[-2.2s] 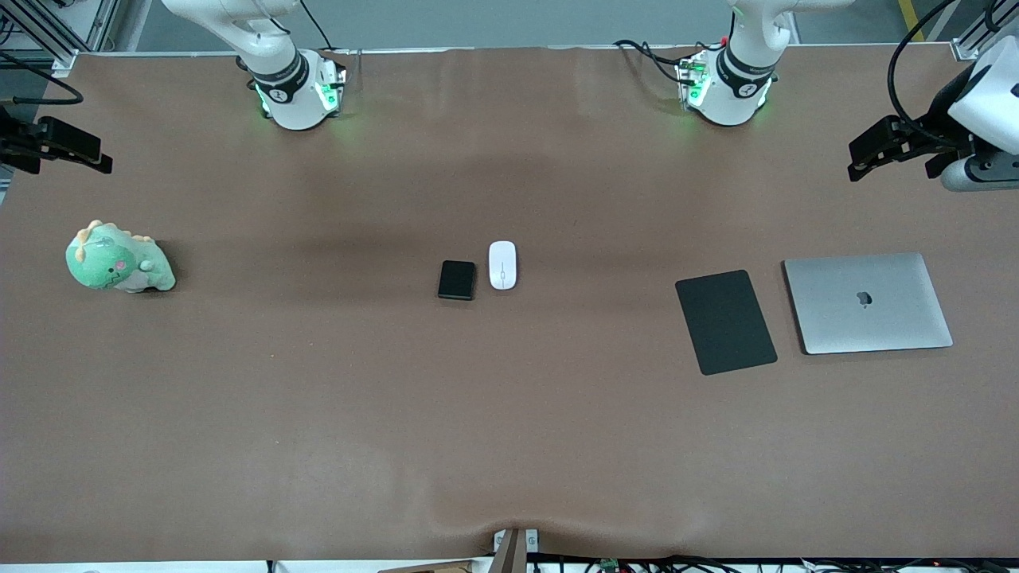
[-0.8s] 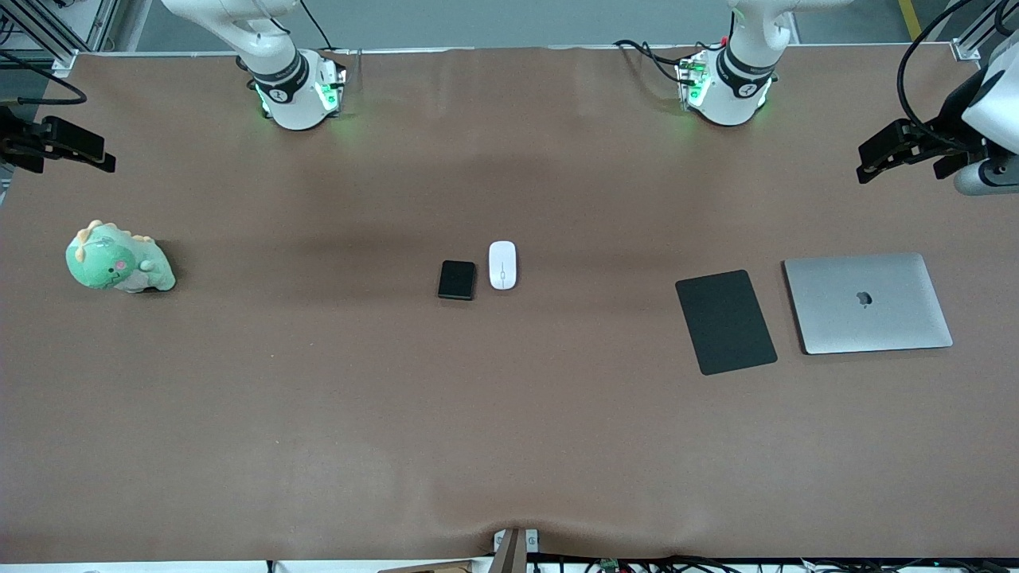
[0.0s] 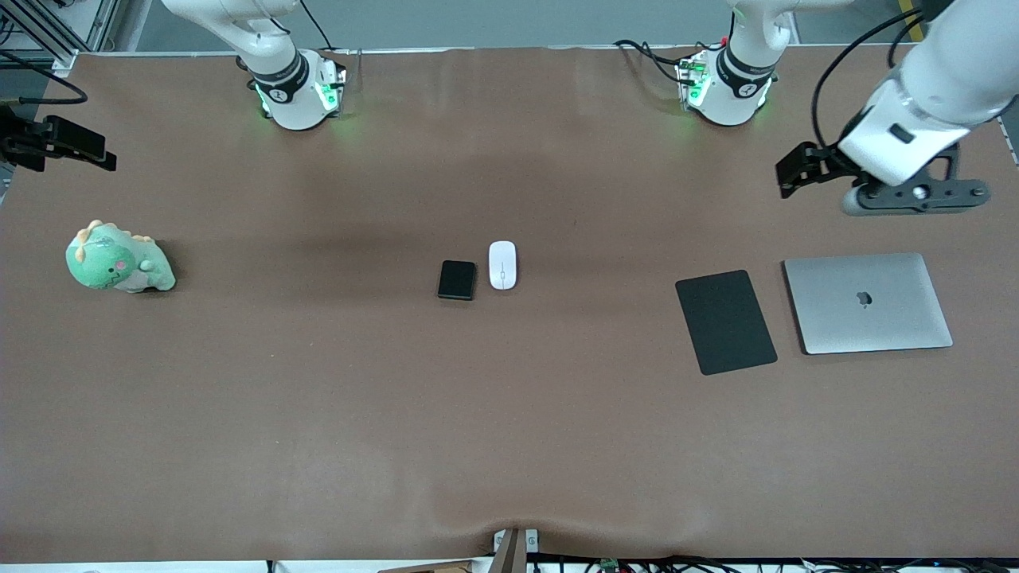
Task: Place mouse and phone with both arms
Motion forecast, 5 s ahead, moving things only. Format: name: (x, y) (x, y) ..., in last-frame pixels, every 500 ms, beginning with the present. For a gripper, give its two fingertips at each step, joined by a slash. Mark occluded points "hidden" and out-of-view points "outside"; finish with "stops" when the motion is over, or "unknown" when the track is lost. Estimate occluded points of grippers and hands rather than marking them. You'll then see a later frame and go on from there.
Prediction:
robot's left gripper: (786, 193)/(853, 191) (719, 204)/(781, 206) (660, 215)/(717, 216) (628, 218)/(682, 218) (605, 219)/(656, 217) (568, 228)/(617, 224) (544, 242)/(590, 238) (522, 246)/(566, 243) (502, 254)/(545, 252) (485, 259)/(525, 258) (484, 266)/(521, 264)
robot's right gripper: (48, 165)/(114, 164) (51, 168)/(116, 167) (67, 184)/(130, 183) (71, 189)/(133, 188) (80, 208)/(141, 207) (95, 207)/(153, 205) (109, 204)/(165, 206) (110, 204)/(166, 207) (153, 214)/(208, 213) (174, 213)/(228, 211) (192, 220)/(246, 219)

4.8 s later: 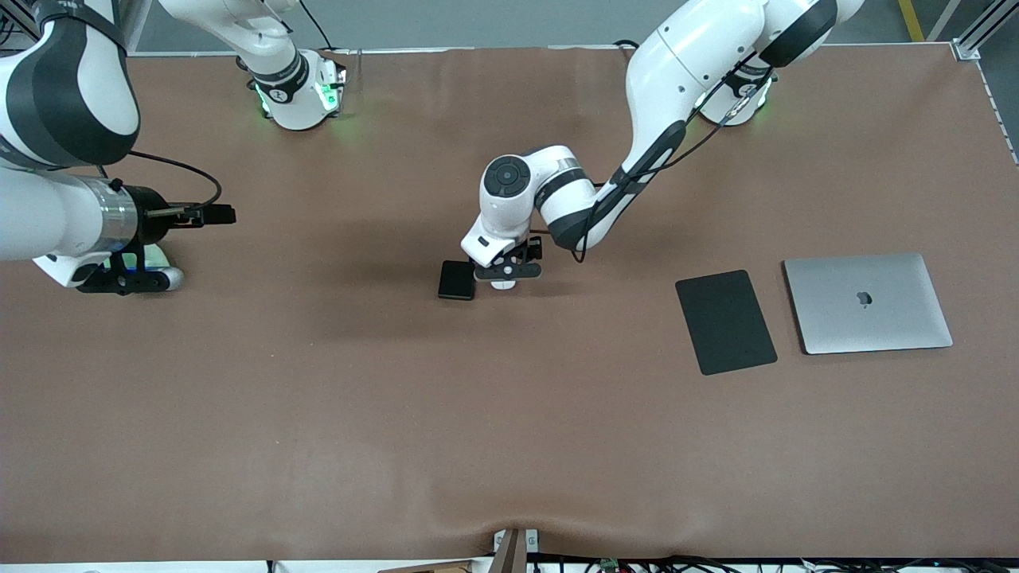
white computer mouse: (503, 264) (503, 264) (503, 264) (515, 269) (549, 278) (573, 282) hidden hidden (717, 281) (737, 295) (739, 306)
robot's left gripper: (484, 264)/(523, 262) (488, 266)/(520, 265) (490, 266)/(516, 265) (492, 271)/(518, 269) (532, 284)/(560, 278) (591, 282)/(622, 277) (662, 283)/(693, 280) (685, 281)/(716, 279) (700, 281)/(730, 279) (722, 295)/(751, 295) (724, 307)/(751, 306)
robot's right gripper: (180, 217)/(234, 215) (220, 222)/(273, 224) (239, 233)/(291, 236) (282, 242)/(333, 246) (311, 252)/(361, 256) (337, 259)/(385, 264) (375, 268)/(421, 272) (412, 278)/(455, 283) (429, 284)/(470, 288) (432, 283)/(471, 287) (437, 278)/(476, 284)

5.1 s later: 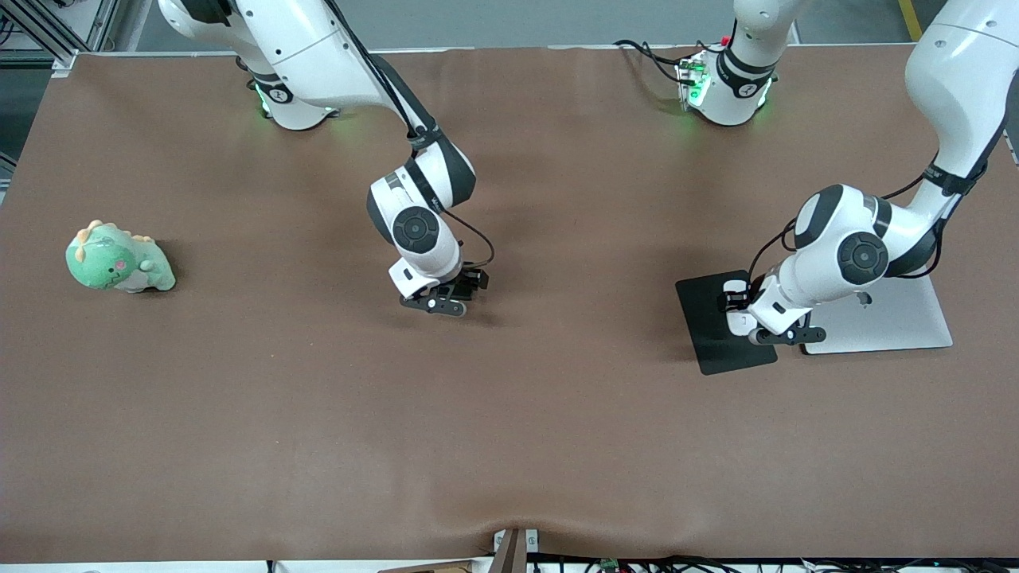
small black phone: (457, 280) (457, 280) (457, 280) (428, 288) (400, 295) (364, 296) (321, 290) (282, 284) (236, 281) (225, 276) (225, 274)
robot's left gripper: (724, 308)/(750, 307) (720, 312)/(745, 311) (716, 314)/(741, 313) (717, 317)/(741, 316) (718, 318)/(744, 316) (718, 328)/(756, 326) (742, 321)/(788, 319) (779, 310)/(833, 305) (804, 292)/(864, 286) (838, 266)/(910, 267) (838, 253)/(913, 256)
robot's right gripper: (437, 278)/(476, 284) (444, 274)/(480, 280) (446, 273)/(477, 279) (431, 278)/(463, 286) (396, 288)/(427, 298) (354, 288)/(386, 295) (309, 282)/(341, 286) (268, 278)/(300, 280) (223, 279)/(255, 278) (210, 275)/(242, 274) (210, 271)/(242, 270)

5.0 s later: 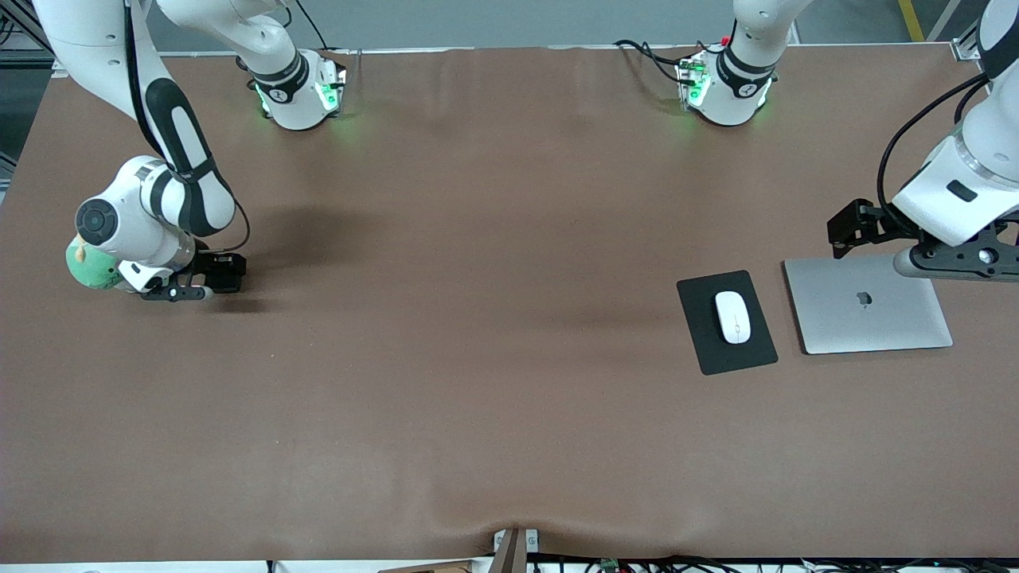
robot's left gripper: (839, 253)/(914, 256) (870, 232)/(948, 235) (883, 191)/(961, 189) (880, 192)/(955, 186) (880, 193)/(954, 185) (880, 193)/(954, 184) (879, 192)/(953, 184) (861, 183)/(930, 177) (851, 183)/(918, 178) (854, 179)/(922, 175) (858, 180)/(928, 175)
robot's right gripper: (210, 271)/(242, 270) (213, 268)/(244, 268) (208, 270)/(246, 269) (198, 277)/(237, 273) (177, 280)/(217, 274) (130, 281)/(176, 270) (90, 272)/(140, 258) (82, 257)/(133, 235) (50, 226)/(106, 198) (54, 191)/(116, 172) (52, 173)/(118, 157)

